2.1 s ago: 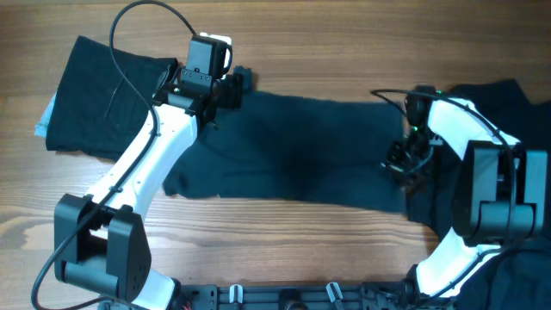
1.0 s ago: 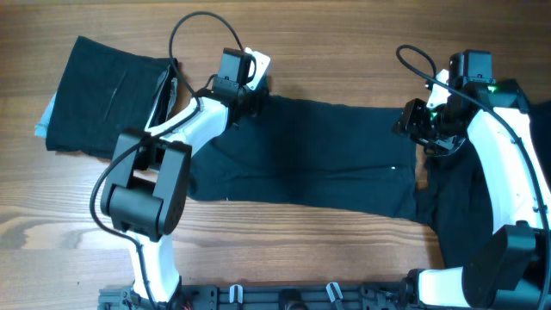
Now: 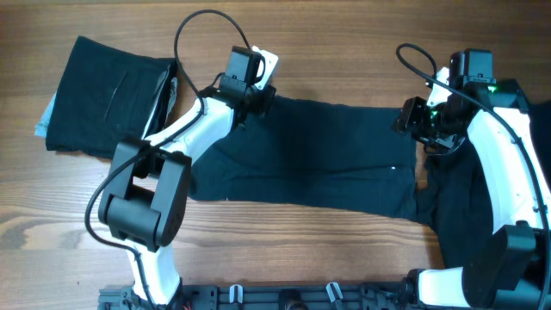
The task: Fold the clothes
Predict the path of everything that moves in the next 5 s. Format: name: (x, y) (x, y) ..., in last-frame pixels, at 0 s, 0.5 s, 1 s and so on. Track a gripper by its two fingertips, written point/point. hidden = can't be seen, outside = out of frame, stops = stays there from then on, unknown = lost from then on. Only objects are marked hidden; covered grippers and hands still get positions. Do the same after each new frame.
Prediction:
robot's left gripper: (254, 84)/(271, 94) (260, 89)/(261, 89) (244, 75)/(244, 75) (234, 84)/(249, 90) (249, 76)/(267, 85) (251, 80)/(260, 84) (227, 67)/(227, 67) (229, 112)/(230, 112) (218, 80)/(241, 86) (228, 93)/(237, 94) (226, 97)/(238, 99)

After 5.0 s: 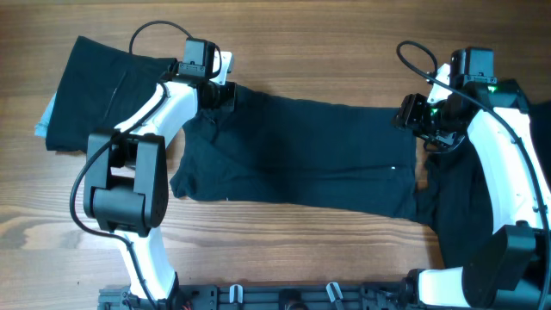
dark T-shirt with white logo: (297, 152) (297, 152) (297, 152) (297, 152) (297, 152) (297, 152) (297, 152) (296, 152) (298, 156) (298, 164) (299, 170)
robot's left gripper: (226, 97)/(238, 99) (208, 94)/(224, 95) (220, 100)/(231, 100) (228, 103)/(228, 103) (249, 106)/(249, 106) (240, 98)/(240, 98) (232, 88)/(232, 88) (230, 84)/(230, 84) (221, 88)/(221, 88) (217, 117)/(217, 117) (206, 138)/(206, 138)
robot's right gripper: (392, 121)/(415, 131) (392, 120)/(415, 130) (392, 120)/(415, 130) (392, 120)/(415, 130) (394, 110)/(416, 120) (397, 95)/(418, 103) (399, 117)/(417, 122) (405, 118)/(406, 118) (411, 120)/(412, 120) (410, 146)/(411, 147) (416, 166)/(419, 167)

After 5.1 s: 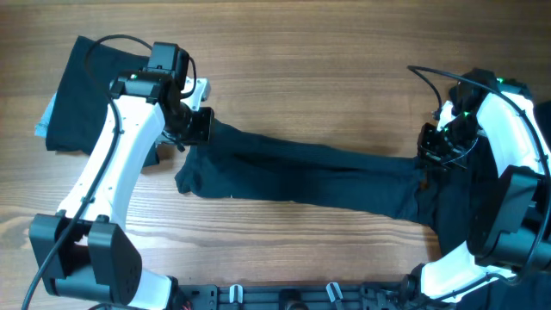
dark T-shirt with white logo: (299, 171) (299, 172) (299, 172) (299, 172) (299, 172) (299, 172) (299, 172) (299, 172) (302, 170) (303, 158) (302, 161)
robot's left gripper: (206, 139)/(206, 139) (202, 151)/(202, 151) (202, 151)/(202, 151) (201, 157)/(201, 157) (203, 147)/(204, 147) (203, 147)/(204, 147) (204, 146)/(204, 146) (204, 147)/(204, 147) (205, 135)/(205, 135) (210, 96)/(210, 96) (210, 97)/(210, 97)
robot's right gripper: (416, 167)/(420, 168) (412, 167)/(435, 178) (399, 175)/(417, 184) (407, 183)/(409, 184) (399, 170)/(418, 180) (400, 161)/(417, 170) (401, 175)/(413, 181) (405, 174)/(407, 176) (414, 154)/(414, 154) (422, 117)/(422, 117) (422, 114)/(422, 115)

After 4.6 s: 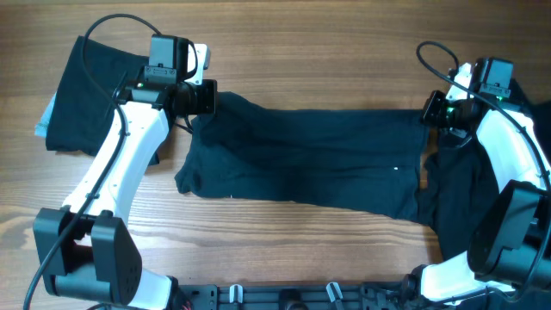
dark T-shirt with white logo: (303, 156) (302, 161) (300, 169) (298, 171) (299, 171) (289, 170) (257, 164) (255, 164) (255, 164) (266, 162) (283, 156)
robot's left gripper: (210, 96)/(210, 96) (209, 102)/(209, 102) (199, 137)/(200, 137) (194, 146)/(195, 146) (190, 141)/(207, 142) (215, 162)/(215, 162) (172, 150)/(172, 150) (173, 150)/(173, 150) (172, 150)/(184, 145) (158, 121)/(173, 116) (152, 121)/(168, 116)
robot's right gripper: (423, 113)/(424, 113) (419, 121)/(420, 121) (424, 175)/(425, 175) (426, 176)/(430, 178) (414, 157)/(437, 169) (409, 148)/(431, 161) (384, 157)/(402, 166) (374, 163)/(374, 163) (359, 168)/(381, 180) (361, 179)/(361, 180) (399, 142)/(399, 142)

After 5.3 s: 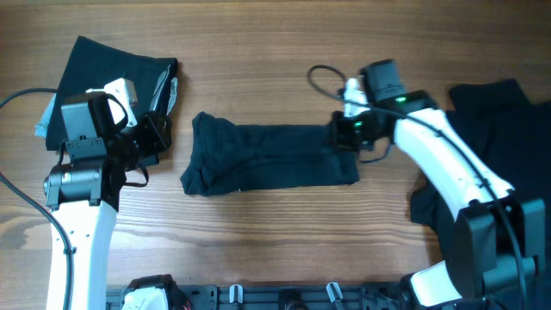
dark T-shirt with white logo: (266, 156) (264, 156) (262, 156) (262, 159) (265, 163) (268, 168) (269, 147) (279, 158) (276, 155) stops
robot's left gripper: (153, 126)/(169, 121) (153, 126)/(169, 121) (154, 132)/(171, 126) (177, 154)/(201, 147) (199, 153)/(218, 151) (215, 170)/(216, 170) (250, 131)/(250, 131) (282, 143)/(297, 145) (213, 119)/(218, 119) (204, 116)/(208, 115) (209, 123)/(215, 122)
robot's right gripper: (322, 141)/(322, 142) (293, 147)/(295, 148) (299, 143)/(309, 145) (314, 145)/(322, 147) (315, 145)/(323, 147) (318, 144)/(325, 145) (368, 128)/(374, 132) (364, 130)/(372, 135) (276, 148)/(293, 145) (278, 148)/(289, 147) (313, 149)/(328, 152)

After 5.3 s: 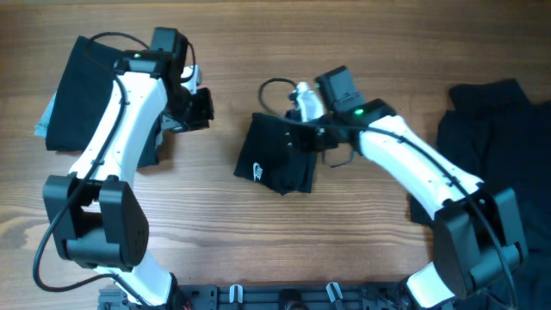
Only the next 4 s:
dark T-shirt with white logo: (275, 154) (276, 155) (281, 155) (301, 156) (319, 154) stops
robot's left gripper: (206, 126)/(209, 126) (188, 123)/(191, 122) (188, 123)/(192, 121) (188, 123)/(192, 121) (246, 120)/(248, 120) (289, 163)/(289, 163) (281, 157)/(286, 155) (282, 161)/(297, 157) (277, 163)/(280, 163)
robot's right gripper: (277, 145)/(284, 145) (297, 178)/(299, 178) (266, 144)/(279, 144) (325, 156)/(325, 157) (324, 144)/(325, 145) (343, 136)/(344, 136) (338, 156)/(346, 157) (346, 172)/(353, 175) (346, 153)/(356, 155)

